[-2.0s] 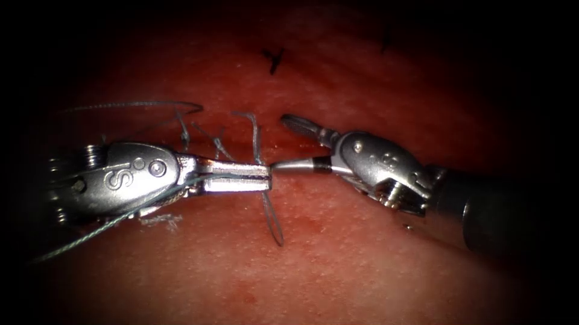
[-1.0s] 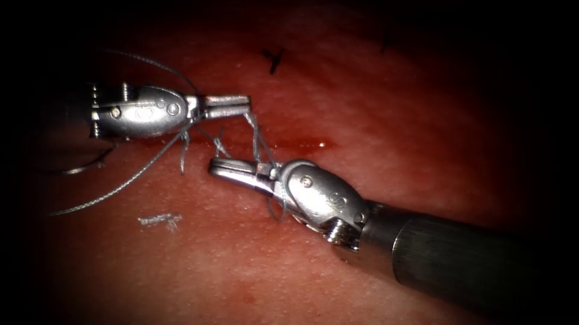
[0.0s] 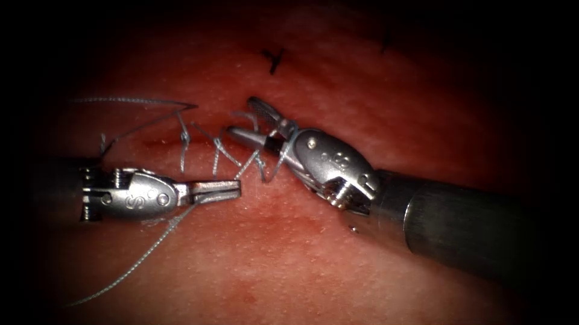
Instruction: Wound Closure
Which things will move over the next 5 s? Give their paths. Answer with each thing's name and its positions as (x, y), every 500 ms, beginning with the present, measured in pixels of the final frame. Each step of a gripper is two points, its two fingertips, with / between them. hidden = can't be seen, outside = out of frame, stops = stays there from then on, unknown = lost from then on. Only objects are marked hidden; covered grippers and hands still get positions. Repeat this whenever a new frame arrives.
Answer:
curved suture needle: (84, 166) (84, 166) (84, 166) (84, 166) (84, 166) (81, 157) (89, 113) (90, 70) stops
long grey suture thread: (154, 185) (154, 190) (154, 192) (154, 194) (149, 176) (158, 101) (213, 59) (213, 68) (213, 69) (209, 70) (199, 68)
short suture offcut: (248, 119) (248, 119) (251, 120) (253, 120) hidden hidden (269, 181) (268, 180) (265, 181) (271, 177) (289, 160)
left gripper: (241, 184)/(241, 194) (238, 195)/(238, 206) (237, 204)/(237, 214) (236, 212)/(236, 222) (228, 172)/(228, 183) (225, 66)/(225, 77) outside outside outside outside outside
right gripper: (250, 99)/(227, 131) (243, 102)/(219, 133) (242, 108)/(228, 127) (242, 115)/(237, 121) (242, 132)/(237, 137) (256, 152)/(252, 157) (270, 183)/(263, 190) (267, 186)/(261, 193) (263, 193)/(257, 201) (266, 205)/(259, 214) (267, 214)/(259, 227)

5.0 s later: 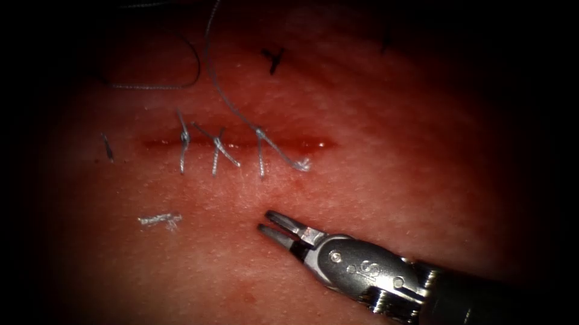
curved suture needle: (90, 70) (90, 76) (93, 84) (93, 84) (93, 84) (93, 84) (90, 113) (84, 162) (83, 169) (86, 166) (88, 164)
long grey suture thread: (199, 68) (176, 72) (181, 70) (181, 74) (181, 76) (173, 84) (160, 105) (146, 132) (152, 161) (160, 164) (162, 162)
left gripper: outside (252, 12)/(253, 23) (269, 9)/(272, 23) (267, 15)/(270, 31) (272, 17)/(274, 34) (261, 29)/(264, 45) (228, 132)/(232, 144) (185, 294)/(189, 302) (157, 229)/(163, 236) (212, 168)/(224, 231) (258, 150)/(270, 224)
right gripper: (267, 214)/(259, 227) (286, 145)/(258, 196) (267, 114)/(240, 161) (250, 87)/(223, 130) (233, 86)/(206, 129) (221, 88)/(207, 110) (267, 116)/(254, 140) (348, 159)/(321, 210) (366, 174)/(338, 227) (370, 183)/(344, 235) (372, 186)/(346, 237)

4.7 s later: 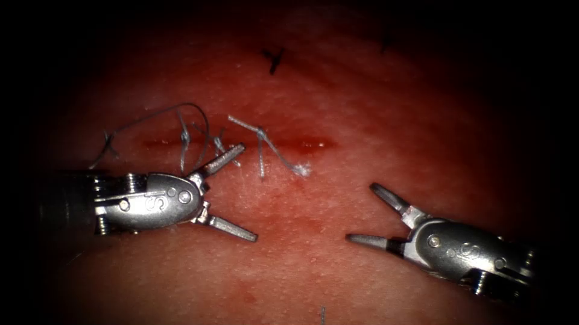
long grey suture thread: (163, 162) (162, 161) (162, 159) (160, 156) (154, 149) (151, 141) (151, 140) (153, 143) stops
short suture offcut: (290, 165) (287, 165) (283, 165) (278, 162) (261, 161) (249, 157) hidden hidden hidden hidden hidden
left gripper: (242, 147)/(257, 238) (269, 153)/(279, 214) (295, 158)/(300, 191) (310, 159)/(312, 168) (272, 157)/(273, 166) (254, 151)/(256, 161) (257, 146)/(260, 155) (265, 153)/(267, 163) (269, 155)/(272, 165) (271, 156)/(274, 166) (269, 175)/(271, 185)
right gripper: (372, 186)/(346, 237) (372, 186)/(346, 236) (372, 185)/(346, 235) (370, 180)/(345, 230) (335, 141)/(313, 192) (281, 119)/(267, 169) (239, 116)/(234, 165) (220, 113)/(219, 161) (210, 114)/(213, 162) (202, 132)/(207, 159) (233, 139)/(229, 170)

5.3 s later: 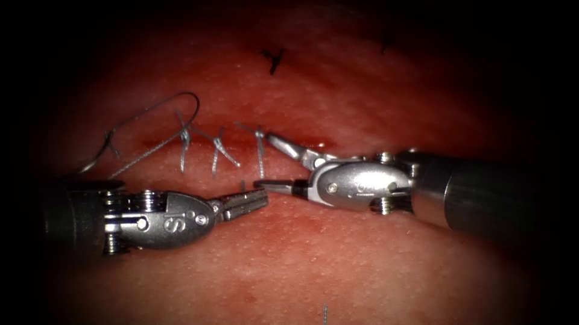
curved suture needle: (85, 165) (85, 165) (85, 165) (85, 165) (85, 165) (85, 165) (85, 165) (85, 169) (80, 166) (165, 159) (284, 147)
long grey suture thread: (153, 144) (153, 144) (153, 144) (153, 144) (153, 144) (153, 144) (153, 144) (160, 164) (172, 194) (289, 194) (356, 195)
frayed suture scrap: hidden (161, 220) (155, 215) (148, 209) (142, 203) (142, 203) (142, 203) (142, 203) (142, 203) (142, 203) hidden
short suture offcut: (243, 194) (191, 240) (187, 238) (182, 236) (178, 234) stops
left gripper: (266, 192)/(268, 202) (210, 243)/(213, 255) (180, 247)/(183, 257) (151, 251)/(154, 259) (121, 255)/(125, 262) (59, 133)/(69, 183) (67, 140)/(80, 190) (81, 151)/(86, 190) (76, 169)/(77, 181) (197, 153)/(202, 172) (310, 136)/(316, 155)
right gripper: (268, 136)/(253, 184) (293, 135)/(277, 184) (295, 133)/(278, 183) (297, 131)/(279, 182) (299, 129)/(280, 181) (336, 143)/(324, 194) (346, 152)/(338, 206) (343, 153)/(335, 208) (346, 152)/(338, 208) (450, 122)/(423, 182) (490, 159)/(465, 199)

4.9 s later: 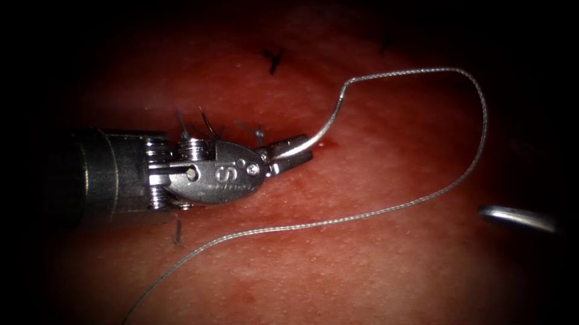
curved suture needle: (280, 147) (300, 146) (300, 146) (305, 148) (322, 160) (341, 171) (321, 167) (305, 168) (301, 165) (295, 170) (300, 172)
long grey suture thread: (353, 194) (366, 199) (371, 200) (371, 204) (375, 208) (385, 203) (374, 191) (366, 187) (362, 184) (341, 175) (333, 173)
left gripper: (306, 137)/(312, 156) (325, 131)/(332, 148) (323, 125)/(331, 144) (326, 128)/(334, 146) (323, 125)/(352, 200) (295, 114)/(323, 216) (293, 118)/(310, 184) (305, 140)/(320, 173) (303, 164)/(313, 187) (310, 171)/(316, 185) (305, 160)/(315, 187)
right gripper: (507, 167)/(479, 212) (423, 127)/(405, 147) (399, 95)/(360, 115) (361, 97)/(335, 110) (365, 107)/(357, 116) (374, 112)/(365, 125) (352, 104)/(345, 122) (336, 102)/(329, 120) (334, 95)/(323, 120) (333, 76)/(300, 126) (327, 78)/(295, 126)

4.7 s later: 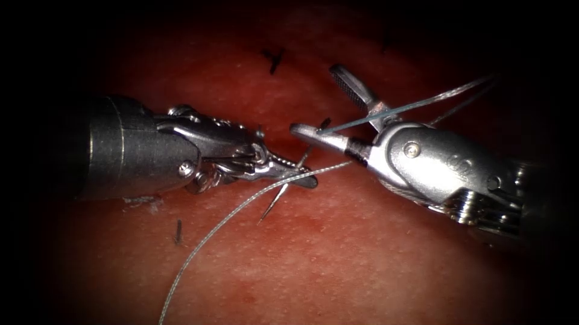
curved suture needle: (293, 172) (304, 172) (315, 172) (318, 145) (322, 118) (319, 110) (312, 116) (305, 122) (306, 151) (310, 173) (319, 161)
long grey suture thread: (333, 172) (334, 174) (335, 176) (320, 174) (305, 172) (294, 174) (287, 177) (280, 181) (288, 203) (296, 219) (301, 209)
frayed suture scrap: (142, 203) hidden hidden hidden (187, 233) (175, 224) (156, 209) (136, 194) hidden hidden hidden
left gripper: (312, 174)/(317, 184) (299, 150)/(314, 189) (287, 126)/(311, 194) (298, 141)/(315, 190) (309, 155)/(319, 187) (311, 168)/(318, 193) (306, 179)/(315, 207) (301, 190)/(311, 221) (300, 191)/(310, 223) (300, 190)/(310, 224) (303, 182)/(314, 215)
right gripper: (332, 68)/(291, 129) (323, 85)/(297, 124) (315, 102)/(302, 119) (311, 86)/(302, 103) (307, 70)/(301, 88) (300, 67)/(296, 84) (292, 72)/(288, 87) (284, 78)/(280, 91) (286, 112)/(282, 124) (289, 138)/(286, 149) (297, 128)/(293, 141)

